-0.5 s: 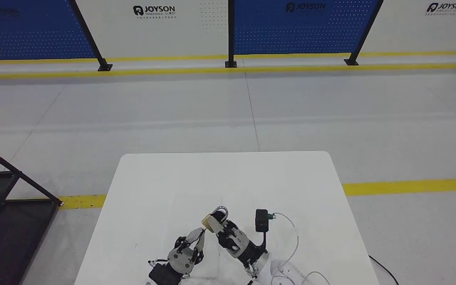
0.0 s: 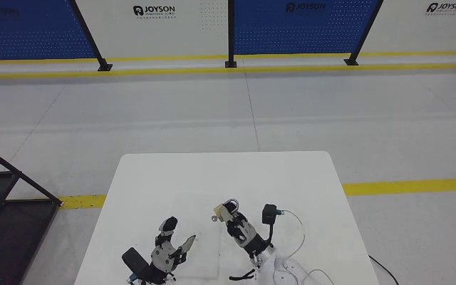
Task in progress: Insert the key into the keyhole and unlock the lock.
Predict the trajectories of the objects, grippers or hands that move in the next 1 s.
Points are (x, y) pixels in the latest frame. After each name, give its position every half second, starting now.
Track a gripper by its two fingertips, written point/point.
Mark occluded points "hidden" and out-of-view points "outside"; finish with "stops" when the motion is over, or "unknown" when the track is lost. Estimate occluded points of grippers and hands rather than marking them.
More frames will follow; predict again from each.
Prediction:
brass padlock: (224, 211) (210, 224) (207, 230)
small silver key: (214, 218) (205, 231) hidden
robot's left gripper: (171, 217)/(196, 239) (124, 221)/(161, 240) (124, 220)/(161, 238)
robot's right gripper: (220, 206)/(220, 206) (199, 229)/(200, 228) (189, 237)/(208, 229)

